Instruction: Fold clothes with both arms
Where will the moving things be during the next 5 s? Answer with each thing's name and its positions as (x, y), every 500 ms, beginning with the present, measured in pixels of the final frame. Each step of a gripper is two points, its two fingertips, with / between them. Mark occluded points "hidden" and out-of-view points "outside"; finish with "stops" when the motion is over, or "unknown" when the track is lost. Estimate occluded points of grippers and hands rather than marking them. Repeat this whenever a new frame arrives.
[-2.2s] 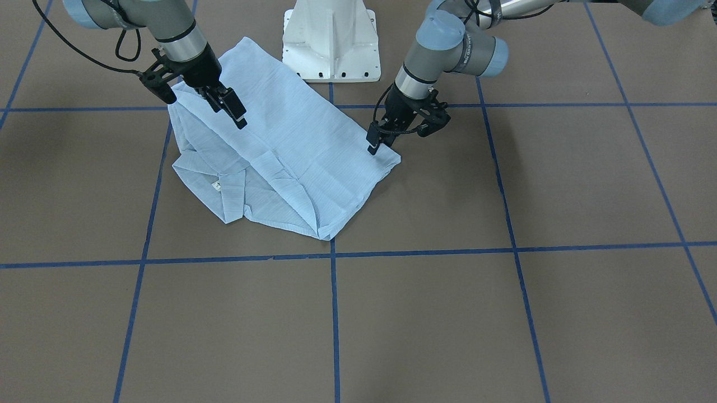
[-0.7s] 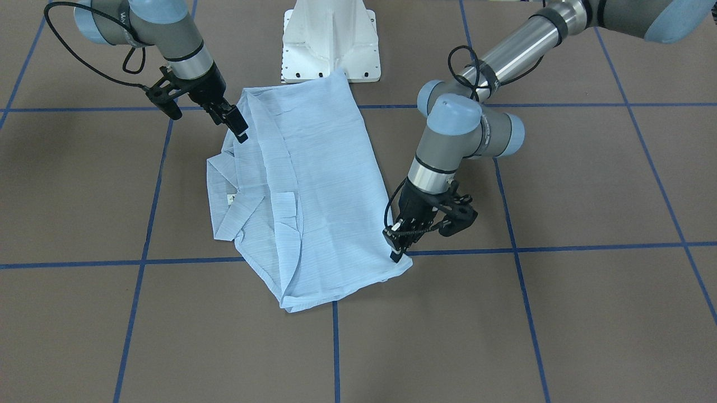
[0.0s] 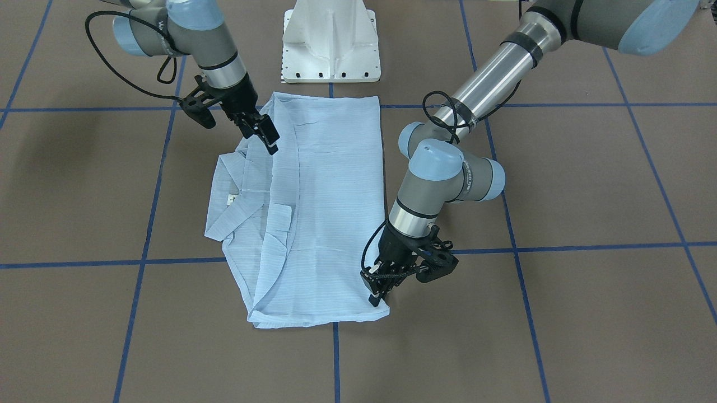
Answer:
robot's left gripper: (375, 303)/(374, 304) (417, 297)/(392, 303) (429, 289)/(398, 296) (429, 289)/(398, 296) (428, 288)/(397, 295) stops
robot's right gripper: (274, 152)/(251, 138) (298, 133)/(267, 125) (298, 118)/(263, 118) (268, 119)/(233, 120) (228, 116)/(191, 113) (278, 112)/(248, 99) (288, 112)/(269, 95) (290, 110)/(274, 91) (289, 111)/(275, 92) (286, 113)/(274, 96) (281, 107)/(280, 106)

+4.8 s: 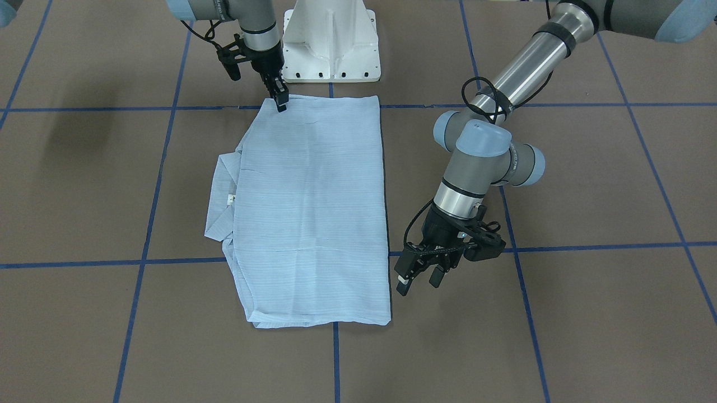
light blue shirt: (308, 215) (308, 215) (308, 215) (308, 215) (308, 215) (308, 215) (308, 214) (308, 213) (308, 215) (307, 220) (307, 233)
robot's left gripper: (432, 287)/(401, 293) (427, 268)/(398, 272) (413, 191)/(390, 192) (394, 125)/(374, 126) (382, 98)/(363, 101) (378, 98)/(360, 101) (370, 100)/(356, 103) (363, 103)/(363, 103) (355, 90)/(355, 90) (360, 123)/(360, 123) (364, 213)/(364, 213)
robot's right gripper: (283, 111)/(277, 102) (282, 105)/(281, 105) (282, 105)/(281, 105) (281, 104)/(281, 104) (278, 104)/(278, 104) (278, 104)/(278, 103) (278, 103)/(278, 103) (278, 103)/(278, 103) (277, 99)/(277, 99) (263, 129)/(263, 128) (254, 200)/(254, 199)

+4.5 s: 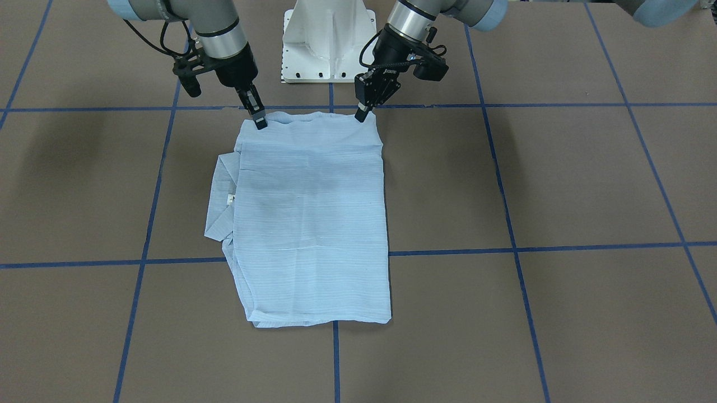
light blue shirt: (307, 219) (307, 233) (307, 246) (306, 256) (305, 264) stops
robot's left gripper: (360, 122)/(360, 122) (364, 212)/(364, 212) (364, 265)/(364, 265) (374, 297)/(374, 298) (405, 305)/(379, 316) (444, 285)/(408, 289) (548, 256)/(506, 250) (676, 210)/(626, 196) outside/(700, 186) outside/(711, 196) outside/(712, 197)
robot's right gripper: (263, 128)/(263, 127) (254, 198)/(254, 198) (251, 260)/(250, 259) (252, 308)/(252, 307) (250, 344)/(228, 319) (195, 336)/(162, 310) (69, 308)/(27, 294) outside outside outside outside

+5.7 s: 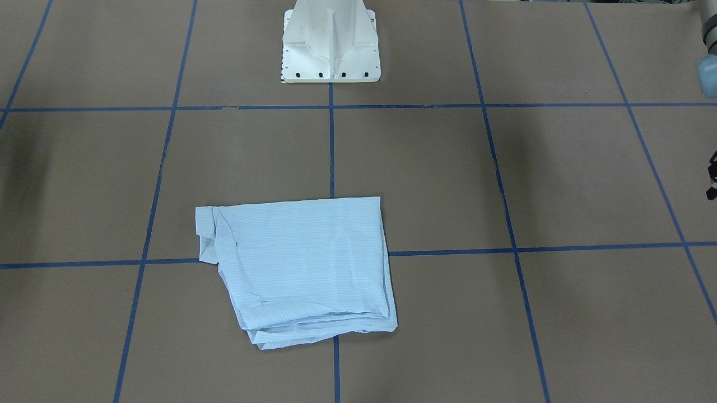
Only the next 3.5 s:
robot's left gripper: outside/(710, 198) outside/(706, 193) outside/(688, 170) outside/(688, 156) outside/(699, 156) outside outside outside

